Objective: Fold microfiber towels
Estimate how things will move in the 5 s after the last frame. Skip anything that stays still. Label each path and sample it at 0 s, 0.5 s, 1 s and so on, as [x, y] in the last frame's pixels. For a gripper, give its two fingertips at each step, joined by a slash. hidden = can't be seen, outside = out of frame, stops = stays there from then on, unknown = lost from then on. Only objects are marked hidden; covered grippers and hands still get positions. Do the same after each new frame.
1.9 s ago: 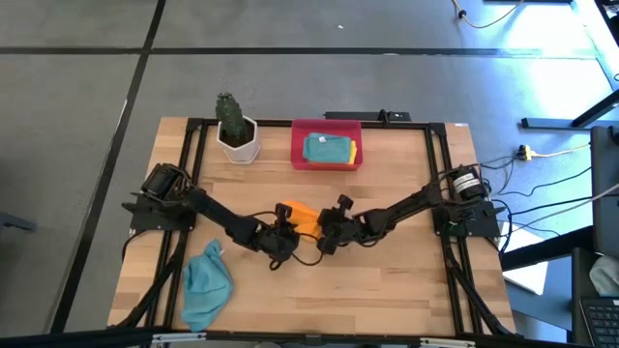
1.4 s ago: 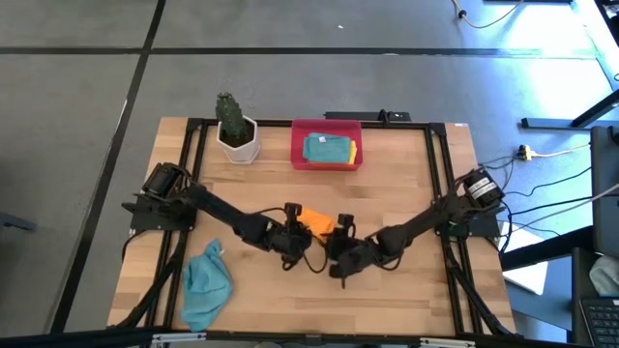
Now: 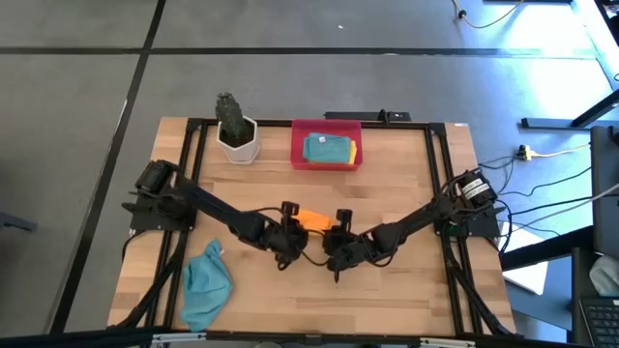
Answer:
orange microfiber towel: [310, 223] [309, 221] [308, 220] [310, 223] [311, 217] [321, 166] [327, 127] [326, 131] [325, 143] stops
robot's left gripper: [303, 227]/[302, 231] [292, 224]/[291, 235] [290, 220]/[290, 234] [293, 224]/[292, 227] [293, 221]/[293, 221] [303, 174]/[303, 174] [306, 121]/[306, 121] [309, 134]/[309, 134] [310, 158]/[309, 159] [304, 148]/[303, 156] [311, 147]/[312, 156]
robot's right gripper: [321, 234]/[321, 232] [322, 233]/[322, 232] [322, 233]/[322, 232] [322, 233]/[322, 232] [325, 225]/[325, 224] [337, 176]/[338, 175] [343, 123]/[344, 122] [343, 130]/[343, 129] [339, 150]/[340, 147] [344, 159]/[346, 147] [340, 156]/[344, 143]

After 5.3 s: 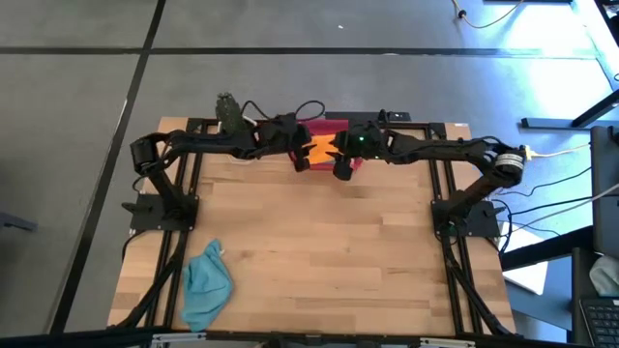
teal microfiber towel: [205, 286] [205, 286] [205, 286] [205, 286] [205, 286] [205, 286] [205, 286] [205, 286] [206, 286] [227, 277] [290, 231]
robot's left gripper: [314, 138]/[316, 146] [310, 140]/[313, 147] [313, 132]/[316, 140] [315, 127]/[319, 136] [316, 145]/[318, 156] [281, 180]/[280, 191] [251, 232]/[249, 243] [230, 264]/[228, 275] [226, 278]/[224, 288] [237, 274]/[237, 274] [282, 193]/[282, 193]
robot's right gripper: [326, 152]/[329, 143] [328, 160]/[329, 156] [330, 156]/[331, 152] [335, 146]/[337, 142] [340, 155]/[341, 151] [350, 146]/[352, 142] [350, 176]/[351, 171] [351, 186]/[351, 181] stops

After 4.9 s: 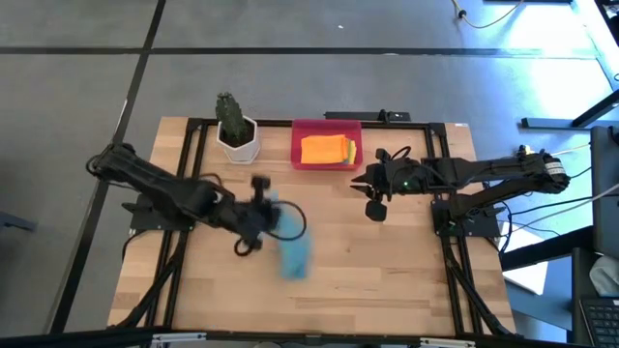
teal microfiber towel: [289, 238] [294, 202] [294, 217] [309, 211] [314, 208] [316, 208] [317, 212] [319, 217] stops
robot's left gripper: [280, 214]/[280, 214] [279, 215]/[279, 215] [284, 231]/[284, 232] [305, 198]/[305, 198] [307, 185]/[307, 185] [319, 182]/[319, 182] [321, 181]/[322, 181] [308, 188]/[308, 192] [293, 218]/[294, 227] [296, 239]/[297, 248] [307, 240]/[308, 250]
robot's right gripper: [351, 188]/[352, 182] [355, 192]/[356, 187] [351, 193]/[352, 188] [323, 222]/[324, 216] [303, 227]/[307, 216] [304, 212]/[314, 197] [313, 207]/[317, 202] [321, 215]/[321, 215] [323, 207]/[323, 206] stops

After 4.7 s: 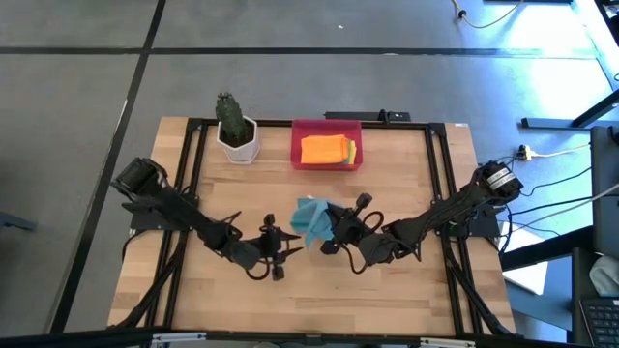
robot's left gripper: [301, 238]/[302, 247] [306, 242]/[308, 254] [304, 228]/[310, 245] [306, 222]/[312, 235] [303, 230]/[303, 230] [303, 231]/[303, 231] [302, 232]/[302, 232] [302, 232]/[302, 232] [294, 232]/[294, 232] [277, 230]/[277, 230] [269, 198]/[269, 198]
robot's right gripper: [322, 203]/[322, 203] [321, 205]/[322, 204] [322, 205]/[322, 204] [321, 206]/[321, 206] [323, 210]/[323, 209] [327, 229]/[328, 227] [332, 246]/[335, 237] [333, 244]/[335, 238] [339, 240]/[339, 240] [353, 231]/[353, 231] [364, 204]/[364, 203]

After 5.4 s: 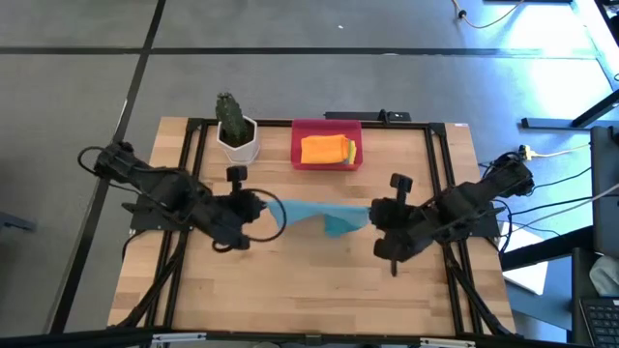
teal microfiber towel: [319, 216] [317, 241] [328, 253] [331, 260] [332, 258] [331, 258] [331, 257] [331, 257] [331, 257] [331, 256] [327, 250]
robot's left gripper: [266, 203]/[266, 203] [256, 215]/[256, 215] [251, 199]/[251, 199] [290, 216]/[290, 217] [318, 217]/[315, 228] [326, 222]/[321, 235] [329, 214]/[325, 228] [333, 210]/[330, 224] [332, 211]/[330, 223] [332, 218]/[331, 220] [310, 198]/[310, 198]
robot's right gripper: [368, 211]/[368, 210] [376, 223]/[376, 223] [381, 234]/[381, 234] [385, 225]/[385, 225] [376, 215]/[376, 215] [363, 226]/[363, 226] [363, 230]/[363, 230] [363, 230]/[363, 230] [362, 231]/[362, 230] [363, 231]/[363, 231] [373, 237]/[373, 237]

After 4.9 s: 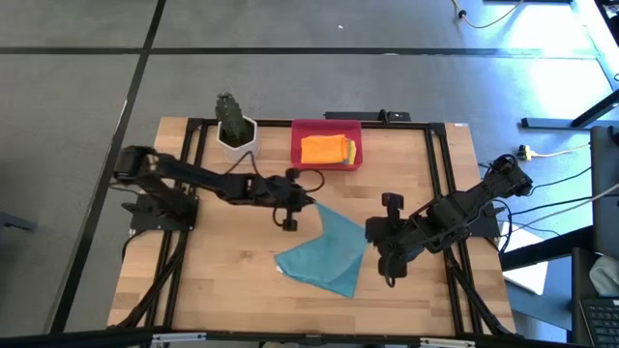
teal microfiber towel: [330, 253] [315, 238] [309, 224] [334, 237] [339, 240] [339, 240] [339, 240] [338, 239] [330, 238] [322, 237] [317, 236]
robot's left gripper: [315, 202]/[315, 202] [287, 181]/[287, 181] [275, 176]/[275, 176] [268, 183]/[268, 183] [317, 211]/[316, 219] [344, 210]/[344, 223] [348, 203]/[348, 214] [346, 211]/[346, 211] [311, 193]/[311, 193] [286, 192]/[286, 192] [272, 229]/[272, 229]
robot's right gripper: [370, 237]/[370, 236] [376, 231]/[377, 231] [372, 213]/[372, 213] [375, 212]/[375, 212] [375, 212]/[375, 212] [375, 214]/[375, 213] [375, 215]/[375, 215] [376, 216]/[376, 216] [378, 230]/[378, 230] [376, 233]/[376, 233] [372, 245]/[372, 245]

